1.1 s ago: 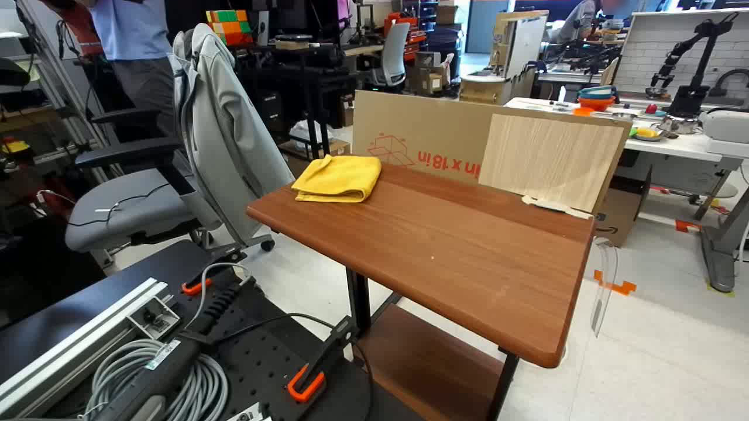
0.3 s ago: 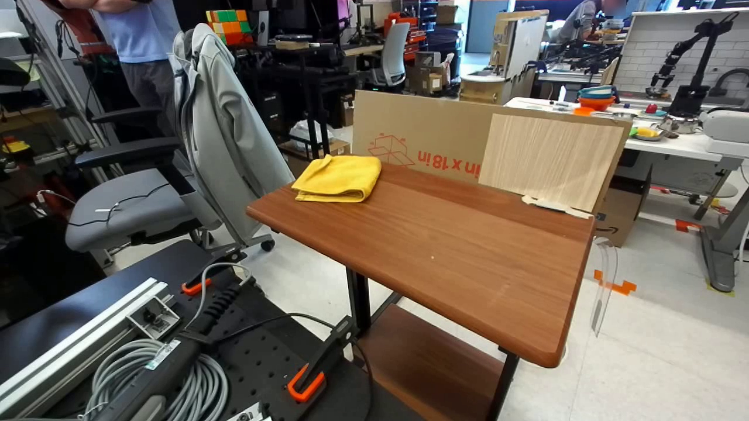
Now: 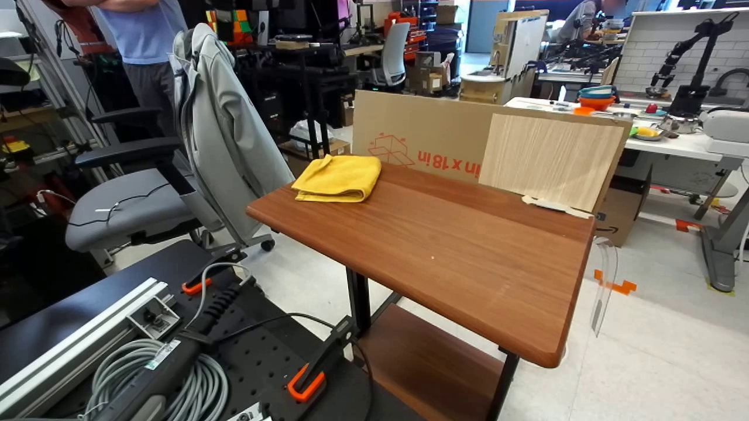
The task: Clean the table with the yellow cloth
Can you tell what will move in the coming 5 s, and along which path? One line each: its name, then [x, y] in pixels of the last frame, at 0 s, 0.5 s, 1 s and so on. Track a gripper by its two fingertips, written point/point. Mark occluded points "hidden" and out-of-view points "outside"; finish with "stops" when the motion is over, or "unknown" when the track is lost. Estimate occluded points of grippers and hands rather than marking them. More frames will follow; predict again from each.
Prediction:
yellow cloth: [338, 179] [338, 179] [338, 179] [342, 179] [350, 179] [399, 195] [434, 206] [450, 210] [467, 214] [436, 226] [443, 250]
gripper: [229, 41]/[230, 30] [324, 121]/[330, 106] [330, 132]/[336, 117] [325, 167]/[334, 153] [345, 189]/[355, 176] [389, 201]/[401, 186] [444, 238]/[470, 221] [482, 252]/[521, 241] [469, 234]/[505, 223] [413, 240]/[442, 224] [419, 263]/[452, 248]

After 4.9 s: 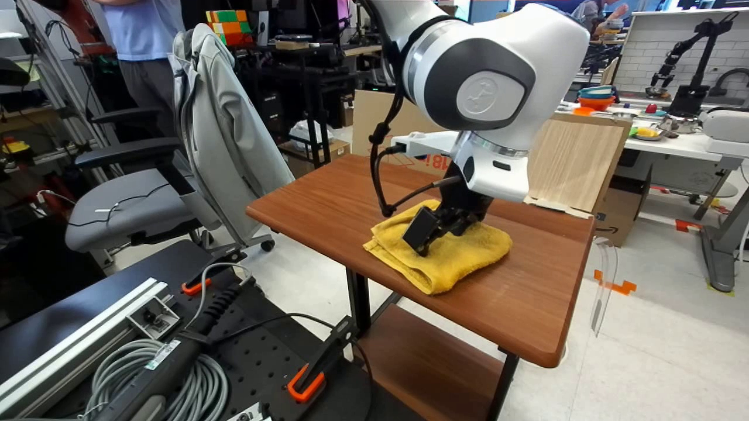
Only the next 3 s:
yellow cloth: [438, 247] [470, 267] [417, 233] [385, 211] [353, 188] [407, 198] [480, 231]
gripper: [414, 260]/[446, 244] [445, 283]/[484, 268] [396, 246]/[426, 232] [315, 210]/[335, 196] [321, 199]/[336, 183] [399, 207]/[418, 188] [469, 246]/[501, 225]

